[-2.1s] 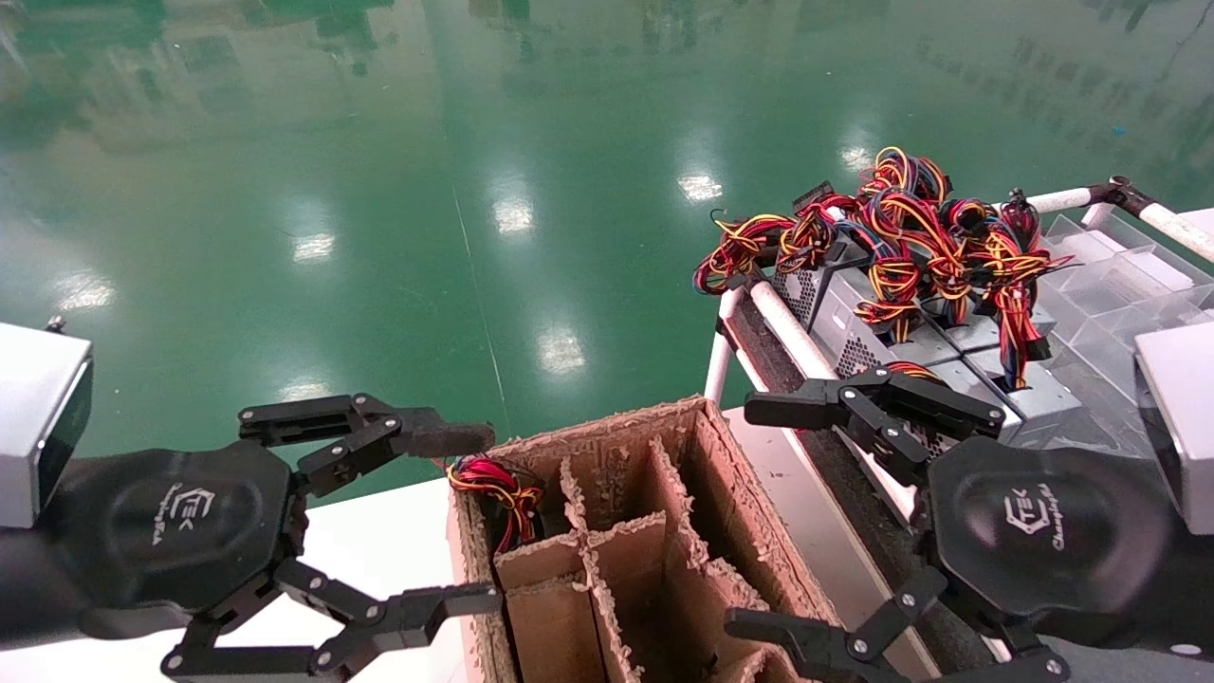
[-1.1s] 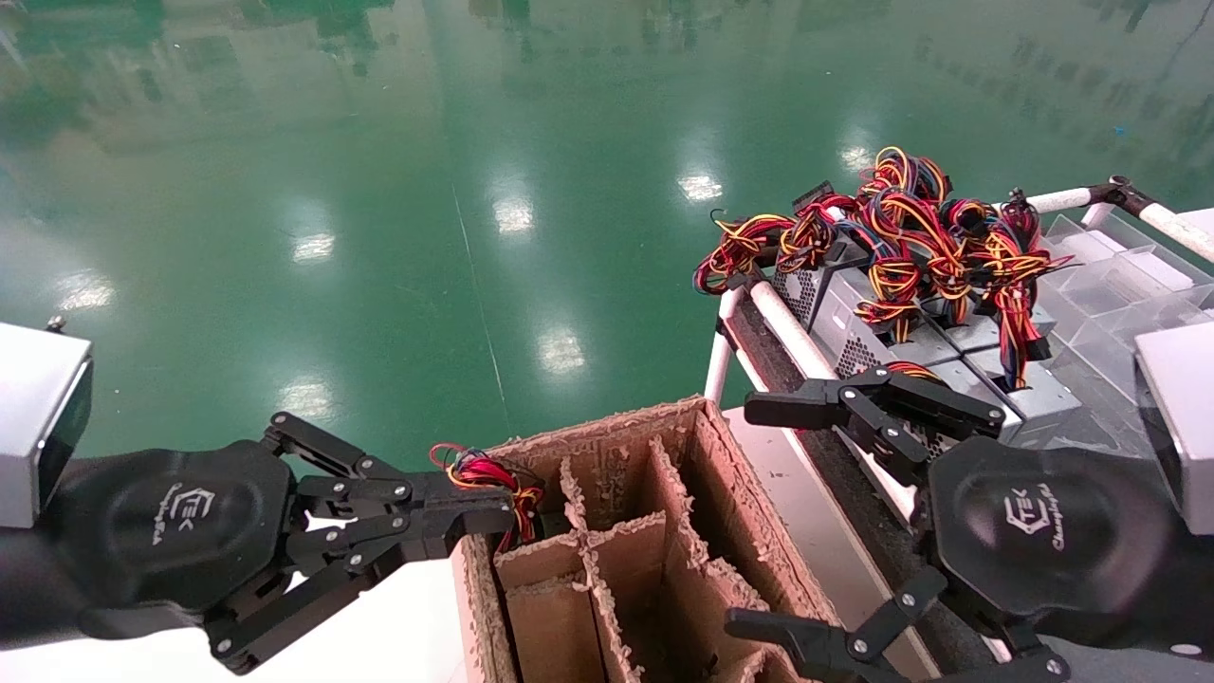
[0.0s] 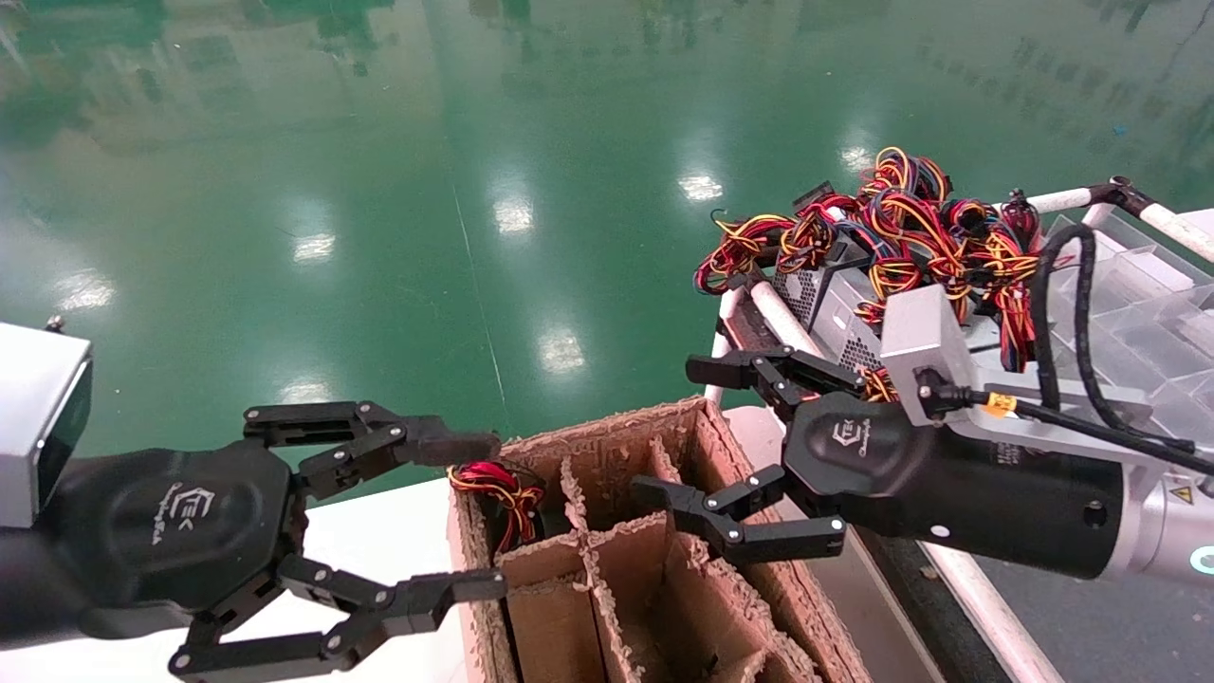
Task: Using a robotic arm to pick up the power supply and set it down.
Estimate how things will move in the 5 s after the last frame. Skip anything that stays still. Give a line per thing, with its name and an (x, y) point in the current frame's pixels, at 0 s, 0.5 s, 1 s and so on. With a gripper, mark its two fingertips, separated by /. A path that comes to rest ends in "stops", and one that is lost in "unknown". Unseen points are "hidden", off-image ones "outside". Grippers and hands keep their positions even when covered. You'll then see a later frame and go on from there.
grey power supply with coloured cables: (514, 526) (514, 526) (514, 526) (514, 526) (514, 526) (515, 525) (515, 524) (523, 509) (556, 434) (664, 360) (881, 287)
robot's left gripper: (507, 565)/(508, 470) (486, 612)/(491, 437) (471, 634)/(480, 424) stops
robot's right gripper: (648, 499)/(686, 398) (609, 471)/(653, 402) (547, 478)/(592, 418) (492, 497)/(543, 436) (431, 528)/(484, 459) (434, 517)/(478, 459) (449, 501)/(473, 469) (463, 473)/(471, 463) (518, 377)/(524, 370) (602, 199)/(609, 192) outside

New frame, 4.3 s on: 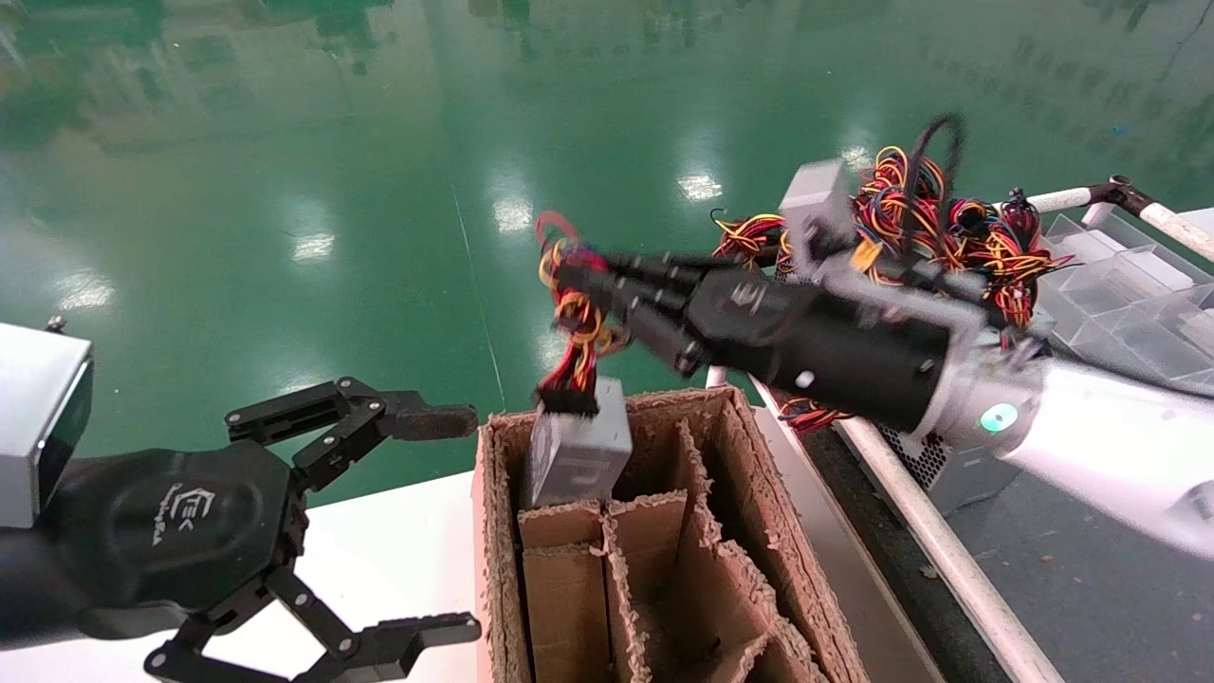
grey power supply with coloured cables: (577, 389) (794, 316) (1012, 244) (1185, 228) (1180, 440) (1144, 414) (1107, 388) (1082, 382) (1059, 380) (1067, 375) (1070, 374)
robot's right gripper: (560, 285)/(567, 278) (714, 19)/(722, 12) outside outside outside outside (1148, 255)/(1158, 250) (1104, 252)/(1113, 247) (1069, 241)/(1078, 236) (1089, 230)/(1106, 222) (1162, 122)/outside

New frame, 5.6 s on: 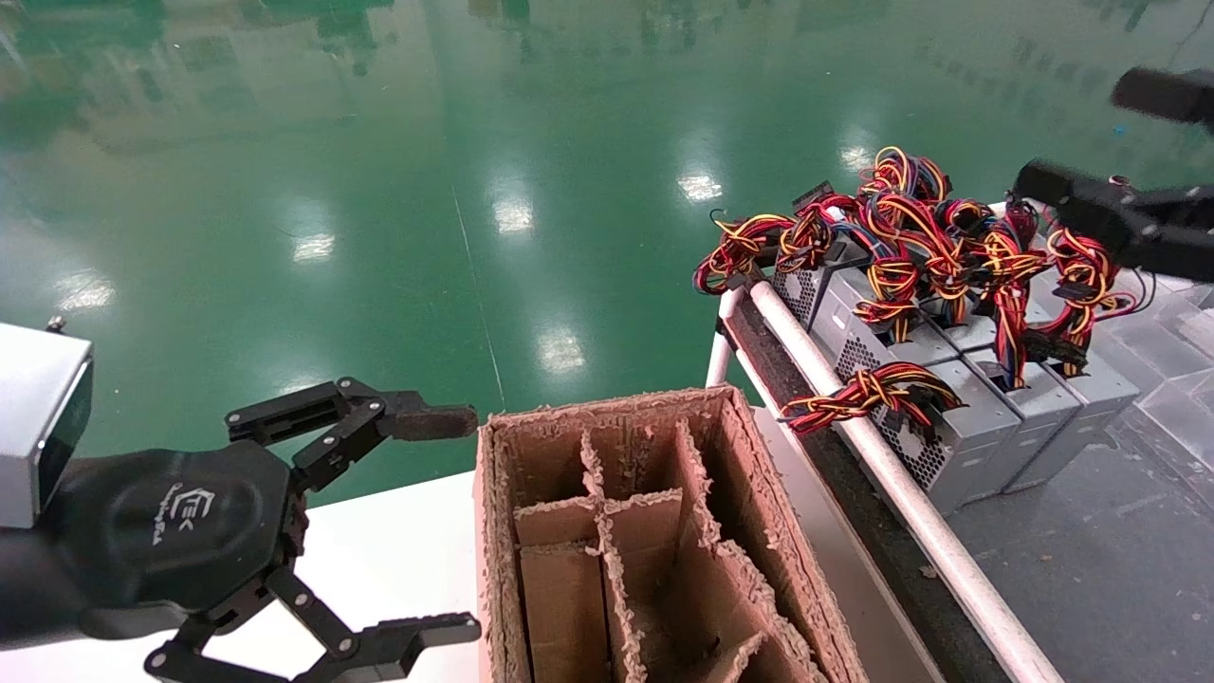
robot's right gripper: (1029, 181)/(1100, 117) (905, 292)/(958, 207) (808, 424)/(841, 311) (739, 594)/(753, 431) (727, 640)/(736, 462) (731, 627)/(741, 453) stops

